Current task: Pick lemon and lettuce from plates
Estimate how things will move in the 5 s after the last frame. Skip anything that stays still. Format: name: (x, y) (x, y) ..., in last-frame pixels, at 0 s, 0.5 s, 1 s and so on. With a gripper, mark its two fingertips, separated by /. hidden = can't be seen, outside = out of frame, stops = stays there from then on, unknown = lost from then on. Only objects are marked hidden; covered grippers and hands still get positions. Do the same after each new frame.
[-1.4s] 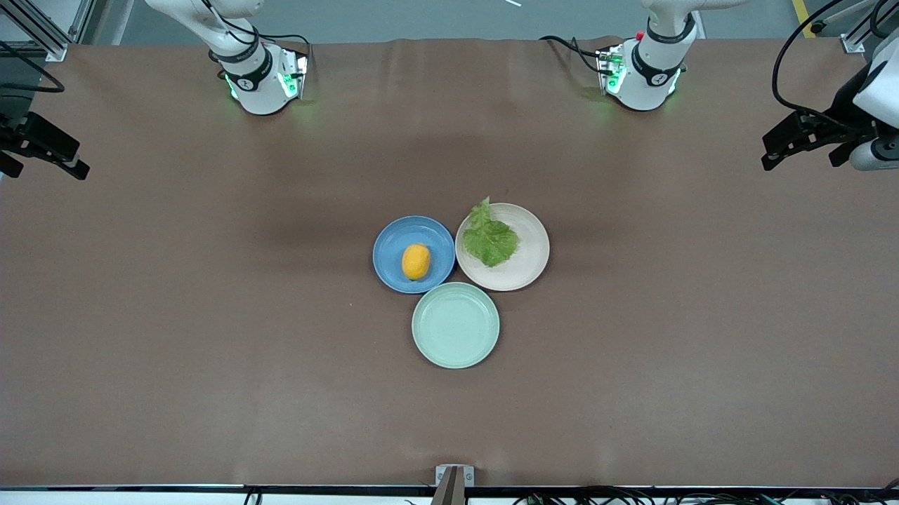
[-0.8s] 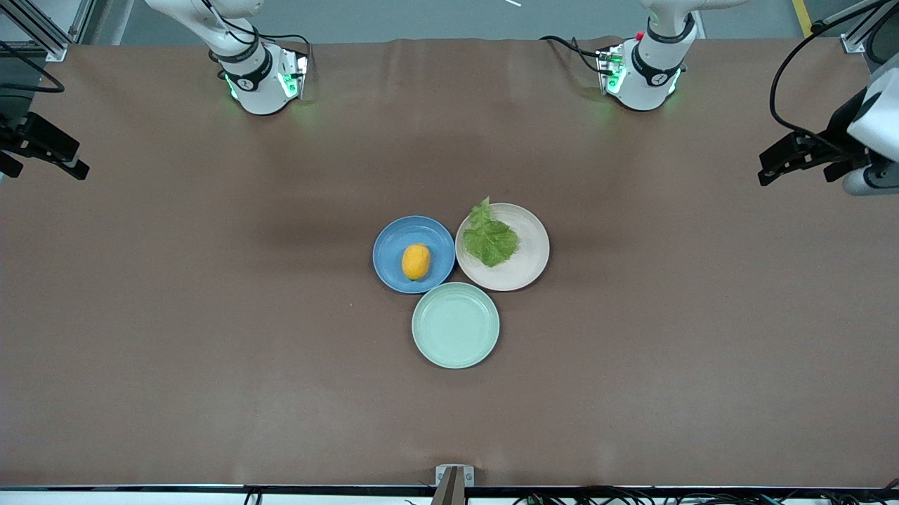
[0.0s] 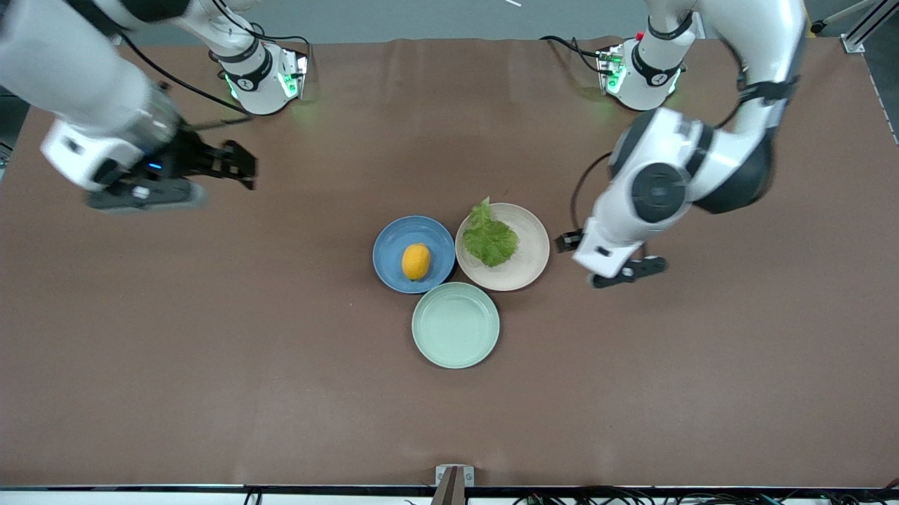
yellow lemon: (416, 261) (416, 261) (416, 261) (416, 261) (416, 261) (371, 261) (206, 266) (189, 279) (194, 285) stops
green lettuce leaf: (490, 236) (490, 236) (490, 236) (490, 236) (503, 240) (587, 262) (646, 293) (645, 320) stops
robot's left gripper: (571, 247)/(613, 235) (498, 251)/(528, 229) (484, 244)/(504, 224) (486, 237)/(498, 224) (505, 238)/(507, 236) (596, 262)/(598, 261) (655, 292)/(658, 288) (682, 325)/(707, 301) (759, 276)/(812, 259) (784, 210)/(844, 200) (762, 174)/(819, 167)
robot's right gripper: (193, 190)/(249, 184) (352, 217)/(398, 213) (402, 240)/(440, 239) (397, 258)/(433, 259) (404, 259)/(428, 260) (357, 253)/(384, 254) (183, 260)/(212, 257) (179, 273)/(204, 271) (181, 284)/(205, 282) (159, 277)/(198, 274) (99, 201)/(152, 196)

